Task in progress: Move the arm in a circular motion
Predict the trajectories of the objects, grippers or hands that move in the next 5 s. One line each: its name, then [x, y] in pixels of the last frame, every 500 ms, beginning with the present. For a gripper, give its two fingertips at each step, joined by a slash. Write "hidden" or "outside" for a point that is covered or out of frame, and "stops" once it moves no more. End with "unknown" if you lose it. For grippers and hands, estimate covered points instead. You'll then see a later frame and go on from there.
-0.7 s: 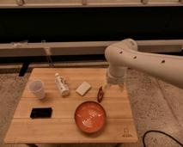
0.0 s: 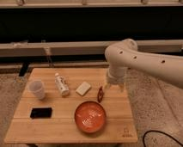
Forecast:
robot's right gripper: [103, 90]/[121, 89] [103, 90]/[121, 89] [103, 90]/[121, 89] [97, 85]/[115, 83] [91, 82]/[107, 79] [88, 79]/[104, 76] [82, 77]/[97, 73] [74, 77]/[89, 71] [63, 82]/[78, 75] [54, 89]/[70, 80] [53, 97]/[70, 88]

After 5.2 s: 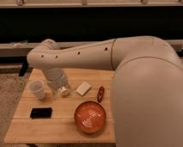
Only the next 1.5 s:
robot's right gripper: [55, 99]/[72, 90] [63, 106]/[81, 96] [61, 109]/[80, 100] [60, 111]/[80, 101]

